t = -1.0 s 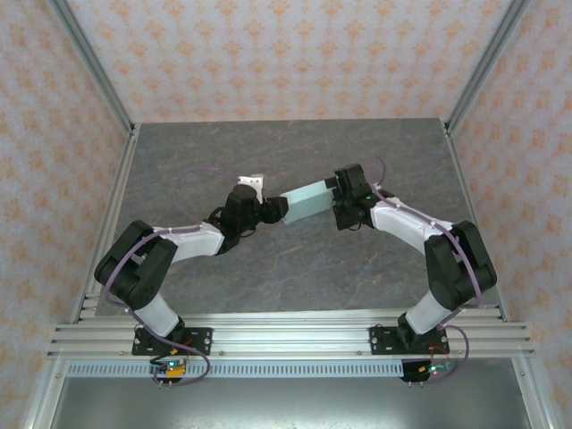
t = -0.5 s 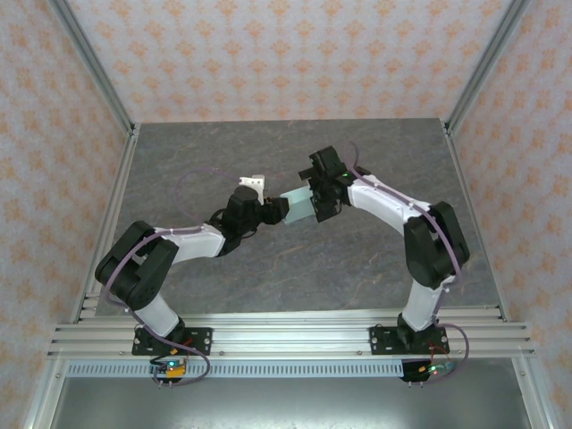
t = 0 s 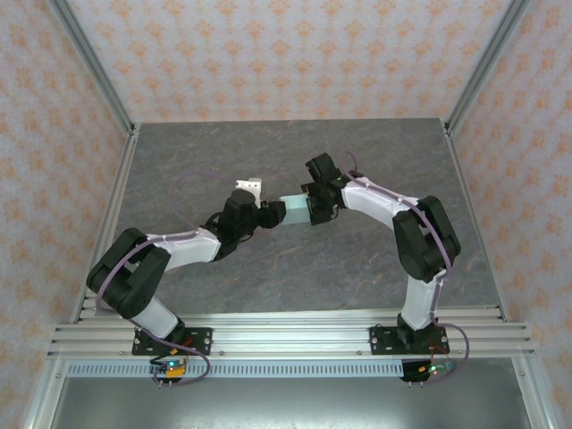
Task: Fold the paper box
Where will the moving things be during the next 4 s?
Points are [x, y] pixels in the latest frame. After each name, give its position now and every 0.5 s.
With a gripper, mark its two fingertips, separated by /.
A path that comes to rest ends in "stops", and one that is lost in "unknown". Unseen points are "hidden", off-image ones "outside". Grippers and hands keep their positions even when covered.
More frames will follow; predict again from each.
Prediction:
light blue paper box: [306, 207] [304, 195] [302, 191] stops
robot's left gripper: [265, 203]/[282, 204] [230, 193]/[251, 191] [205, 207]/[232, 202] [174, 172]/[214, 173] [165, 201]/[200, 199] [167, 209]/[199, 206] [175, 202]/[205, 200] stops
robot's right gripper: [306, 197]/[312, 217] [307, 189]/[306, 203] [309, 181]/[305, 207] [369, 155]/[386, 183] [427, 179]/[458, 199] [400, 204]/[430, 216] [393, 194]/[423, 204] stops

